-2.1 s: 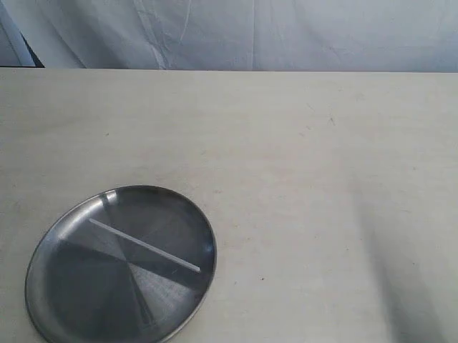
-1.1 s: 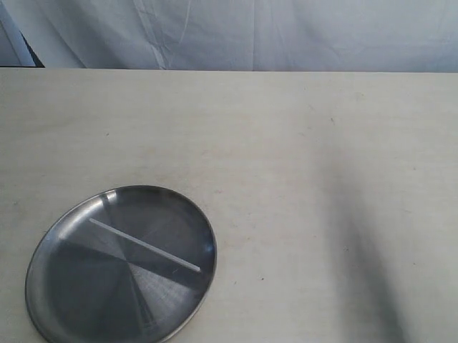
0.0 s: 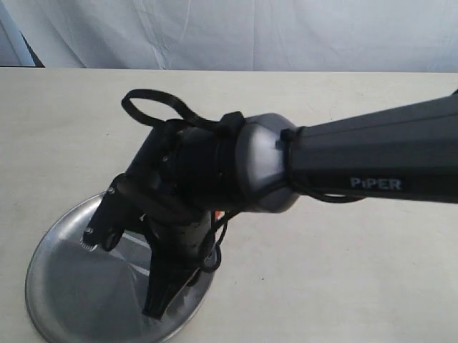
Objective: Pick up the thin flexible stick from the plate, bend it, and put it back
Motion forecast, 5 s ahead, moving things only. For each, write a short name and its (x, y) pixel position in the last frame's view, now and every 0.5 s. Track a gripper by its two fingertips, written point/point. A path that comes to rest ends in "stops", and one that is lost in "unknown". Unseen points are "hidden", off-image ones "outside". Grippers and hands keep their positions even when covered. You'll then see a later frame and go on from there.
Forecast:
thin translucent glow stick: (145, 245) hidden (141, 249) (141, 249) (141, 249) (141, 249) (144, 241) (136, 216) (122, 185) (129, 175) (127, 173)
robot's right gripper: (181, 277)/(192, 247) (157, 282)/(170, 254) (168, 281)/(171, 273) (151, 237)/(151, 237) (171, 256)/(191, 220) (172, 279)/(189, 252) (179, 266)/(180, 264) (168, 232)/(169, 230) (151, 201)/(153, 199) (181, 222)/(183, 220) (176, 220)/(178, 218)

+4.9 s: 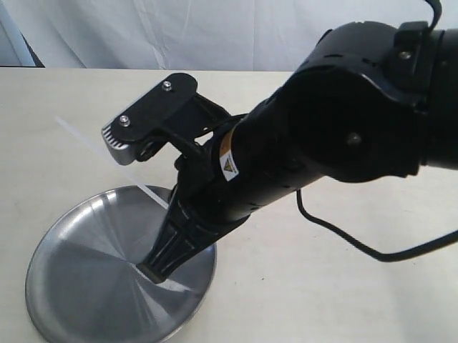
thin translucent glow stick: (127, 174) (126, 173) (118, 179) (92, 172) (53, 178) (23, 198) (7, 236) (9, 247) (6, 247) (9, 219) (9, 194)
robot's right gripper: (177, 221)/(179, 219) (175, 219)/(177, 217) (166, 227)/(168, 224) (136, 227)/(138, 224) (102, 242)/(104, 240) (77, 246)/(79, 244) (47, 282)/(50, 279) (52, 297)/(52, 296) (11, 314)/(66, 260) (40, 249)/(42, 247) (22, 233)/(23, 231)

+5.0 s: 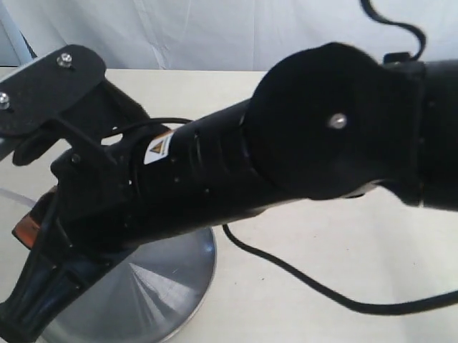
thin translucent glow stick: (9, 194) (49, 144) (104, 112) (118, 139) (113, 136) (110, 144) (115, 140) (120, 139) (134, 150) (142, 155) (156, 176)
robot's left gripper: outside (30, 68)/(30, 67) (131, 81)/(130, 80) (138, 108)/(139, 108) (142, 99)/(143, 100) (131, 73)/(135, 74) (132, 75)/(133, 75) (137, 88)/(137, 89) (137, 100)/(138, 101) (130, 68)/(132, 69) (96, 26)/(109, 32)
robot's right gripper: (22, 233)/(23, 231) (97, 207)/(99, 205) (155, 197)/(157, 196) (148, 230)/(150, 228) (152, 231)/(154, 229) (161, 235)/(163, 233) (170, 217)/(172, 216) (185, 220)/(186, 218) (200, 187)/(202, 186) (215, 206)/(216, 204) (219, 212)/(220, 210)

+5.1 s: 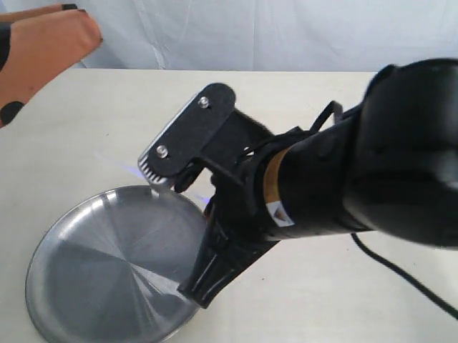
thin translucent glow stick: (159, 180) (139, 227) (130, 260) (132, 262) (137, 269) stops
robot's left gripper: (82, 16)/(92, 22) outside outside outside outside outside outside stops
robot's right gripper: (213, 220)/(214, 219) (165, 257)/(165, 256) (162, 283)/(162, 282) (150, 298)/(172, 260) (180, 265)/(181, 263) (134, 176)/(134, 176) (114, 130)/(114, 129) (149, 136)/(149, 136) (183, 146)/(183, 146) (407, 119)/(407, 119) outside

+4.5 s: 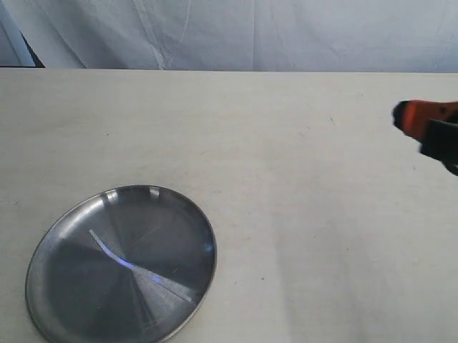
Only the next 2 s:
robot's right gripper: (407, 119)/(407, 119) outside outside outside outside

